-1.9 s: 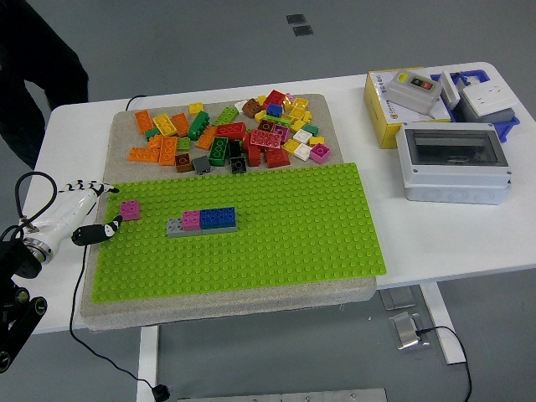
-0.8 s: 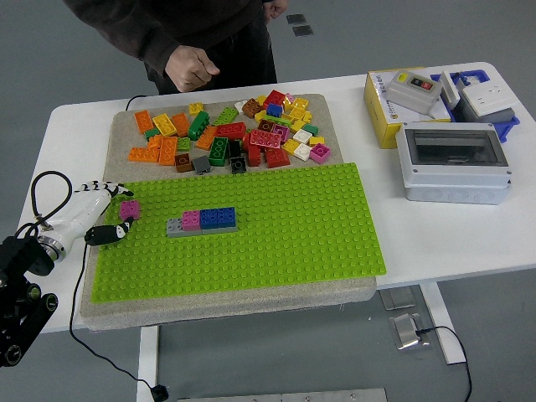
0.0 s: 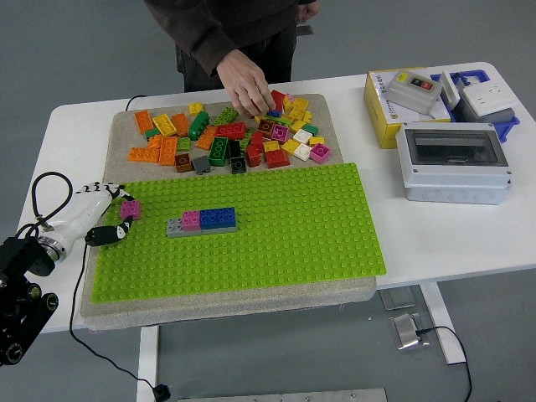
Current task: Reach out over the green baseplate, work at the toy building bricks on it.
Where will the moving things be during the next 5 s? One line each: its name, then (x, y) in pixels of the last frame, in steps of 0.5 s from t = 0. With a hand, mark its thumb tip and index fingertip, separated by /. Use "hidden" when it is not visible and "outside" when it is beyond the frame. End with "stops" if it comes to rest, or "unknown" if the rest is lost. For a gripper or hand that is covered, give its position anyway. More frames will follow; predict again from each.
pink square brick: (130, 210) (130, 210) (138, 210) (151, 212) (167, 219) (173, 222) stops
long red brick: hidden (178, 63) (127, 118) (109, 170) (130, 202) (134, 204) (137, 202) stops
white and black robot hand: (132, 217)/(134, 199) (132, 217)/(134, 199) (139, 217)/(142, 199) (152, 220)/(155, 201) (168, 227)/(171, 208) (175, 230)/(178, 212) (178, 229)/(182, 211) stops
human hand on the left: (274, 107)/(265, 113) (188, 58)/(178, 76) (128, 111)/(124, 127) (105, 161)/(101, 175) (125, 193)/(118, 205) (129, 197)/(122, 210) (129, 194)/(126, 209) stops
human hand on the right: (298, 22)/(303, 21) (322, 46)/(329, 43) (273, 42)/(280, 39) (239, 36)/(245, 32) (230, 32)/(237, 26) stops

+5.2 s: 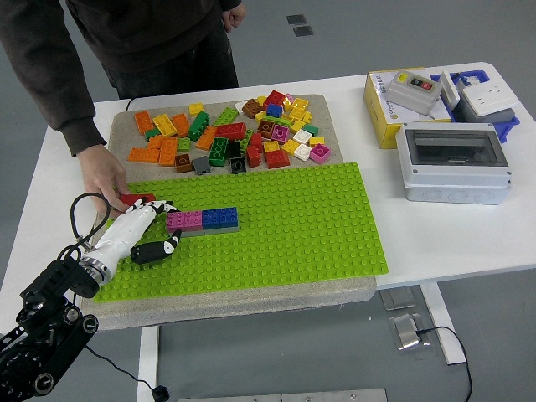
long red brick: (137, 202) (137, 202) (137, 202) (134, 203) (127, 211) stops
white and black robot hand: (180, 230)/(181, 211) (181, 233)/(183, 207) (179, 232)/(181, 205) (173, 223)/(174, 195) (167, 223)/(166, 207) (171, 228)/(166, 218) (176, 229)/(171, 220) (178, 229)/(173, 220) (174, 223)/(168, 214) (161, 208)/(155, 196) (144, 197)/(137, 177)
human hand on the left: (127, 194)/(127, 209) (126, 194)/(127, 209) (126, 194)/(125, 209) (121, 193)/(113, 206) (113, 193)/(103, 206) (100, 168)/(84, 183) outside outside outside outside outside
human hand on the right: (228, 33)/(234, 28) (228, 33)/(234, 28) (228, 33)/(234, 28) (228, 34)/(234, 28) (229, 34)/(235, 28) (236, 39)/(242, 34) (223, 58)/(229, 55) (128, 72)/(129, 73) (13, 68)/(6, 75) outside outside

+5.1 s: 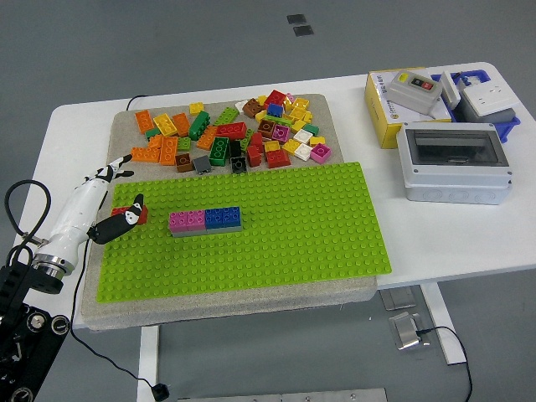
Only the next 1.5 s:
white and black robot hand: (141, 194)/(133, 173) (148, 199)/(142, 177) (169, 203)/(170, 177) (162, 202)/(163, 177)

